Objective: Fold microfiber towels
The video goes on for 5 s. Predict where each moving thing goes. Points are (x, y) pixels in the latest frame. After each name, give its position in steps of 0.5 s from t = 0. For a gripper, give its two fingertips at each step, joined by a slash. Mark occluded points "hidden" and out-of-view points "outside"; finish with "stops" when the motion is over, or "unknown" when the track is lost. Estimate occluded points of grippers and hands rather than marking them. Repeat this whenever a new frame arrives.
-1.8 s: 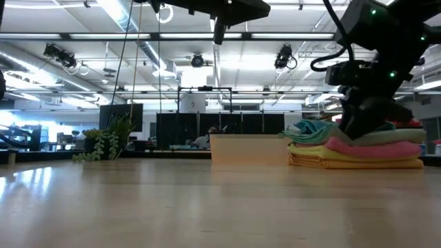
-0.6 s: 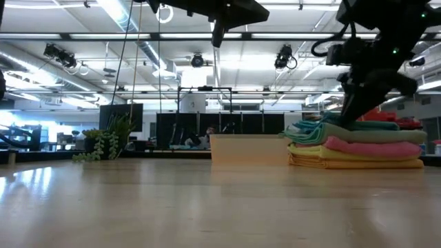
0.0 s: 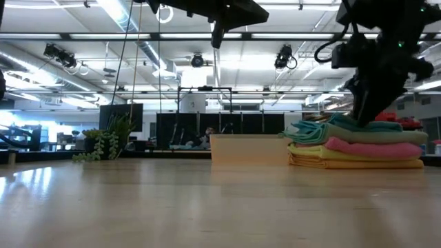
teal towel: (348, 126) (348, 126) (348, 126) (348, 126) (347, 125) (345, 125) (346, 125) (341, 126) (325, 123) (327, 112) (289, 69)
pale green towel: (356, 135) (356, 135) (356, 135) (356, 135) (355, 135) (354, 134) (355, 134) (349, 133) (334, 132) (333, 121) (289, 78)
pink towel: (361, 147) (361, 147) (361, 147) (361, 147) (360, 146) (360, 145) (360, 145) (357, 144) (338, 143) (334, 132) (286, 88)
yellow towel: (352, 153) (352, 153) (352, 153) (352, 153) (352, 153) (352, 152) (352, 152) (349, 152) (330, 150) (329, 142) (283, 96)
orange towel: (356, 162) (356, 162) (356, 162) (356, 162) (356, 162) (356, 162) (356, 162) (354, 162) (335, 162) (333, 153) (285, 106)
robot's left gripper: (268, 19)/(269, 16) (290, 75)/(290, 74) (286, 117)/(297, 97) (299, 138)/(317, 106) (296, 157)/(320, 130) (292, 169)/(317, 143) (293, 169)/(318, 142) (292, 177)/(316, 151) (294, 179)/(316, 155) (305, 141)/(310, 136) (269, 88)/(273, 84)
robot's right gripper: (362, 125)/(356, 125) (367, 74)/(368, 85) (378, 90)/(394, 98) (357, 105)/(379, 113) (362, 132)/(385, 139) (360, 140)/(383, 145) (362, 138)/(384, 141) (359, 164)/(384, 167) (340, 164)/(354, 168) (335, 139)/(341, 142) (287, 87)/(291, 90)

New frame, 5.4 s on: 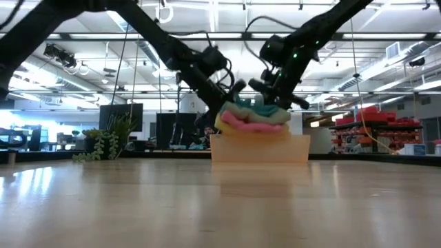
teal towel: (256, 109) (256, 114) (254, 118) (256, 125) (259, 129) stops
pale green towel: (256, 116) (256, 120) (258, 123) (258, 132) (260, 138) stops
pink towel: (253, 124) (254, 128) (256, 134) (257, 143) stops
yellow towel: (252, 130) (252, 134) (256, 143) (257, 150) stops
orange towel: (253, 138) (254, 143) (257, 151) (258, 156) stops
robot's left gripper: (239, 125)/(242, 123) (238, 135)/(244, 130) (220, 121)/(234, 109) (216, 77)/(226, 66) (214, 72)/(223, 62) (221, 71)/(229, 63) (237, 117)/(246, 108) (241, 133)/(249, 125) (251, 129)/(257, 123) (234, 125)/(240, 120) (233, 120)/(239, 115)
robot's right gripper: (264, 121)/(268, 123) (265, 126)/(269, 127) (270, 129)/(274, 130) (268, 132)/(279, 135) (270, 122)/(288, 127) (267, 92)/(284, 100) (293, 59)/(310, 69) (298, 59)/(315, 68) (300, 60)/(316, 69) (304, 63)/(321, 71) (304, 63)/(321, 71)

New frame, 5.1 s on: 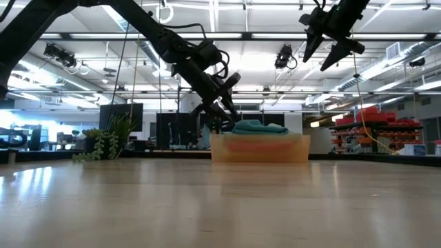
robot's left gripper: (233, 121)/(239, 116) (235, 133)/(241, 129) (236, 139)/(242, 135) (240, 133)/(240, 132) (229, 122)/(229, 122) (224, 125)/(228, 121) (243, 111)/(248, 105) (242, 127)/(243, 126) (233, 141)/(234, 140) (236, 114)/(236, 114) (230, 134)/(230, 134)
robot's right gripper: (304, 63)/(321, 71) (303, 63)/(320, 71) (303, 63)/(320, 71) (304, 64)/(322, 71) (304, 64)/(322, 71) (303, 62)/(320, 70) (283, 71)/(298, 81) (261, 119)/(262, 119) (266, 130)/(266, 130) (269, 121)/(269, 121) (286, 138)/(286, 138)

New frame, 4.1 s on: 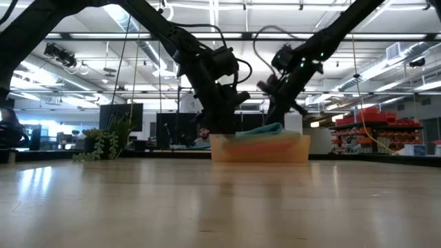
robot's left gripper: (234, 140)/(235, 139) (235, 118)/(235, 118) (230, 134)/(230, 133) (227, 90)/(229, 89) (212, 3)/(212, 3) outside (120, 0)/outside (112, 24)/(112, 23) (113, 48)/(113, 48) (112, 56)/(111, 56) (107, 76)/(106, 72)
robot's right gripper: (266, 122)/(266, 122) (271, 123)/(271, 123) (283, 135)/(283, 135) (277, 67)/(278, 67) outside (302, 4)/(301, 5) (323, 31)/(323, 32) (329, 46)/(328, 47) (328, 61)/(328, 62) (327, 79)/(327, 79) (330, 85)/(330, 86)

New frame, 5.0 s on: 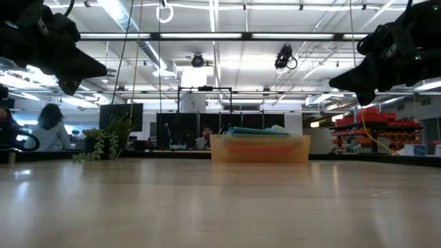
robot's left gripper: (107, 76)/(106, 72) (107, 75)/(106, 72) (109, 73)/(107, 69) (119, 61)/(117, 58) stops

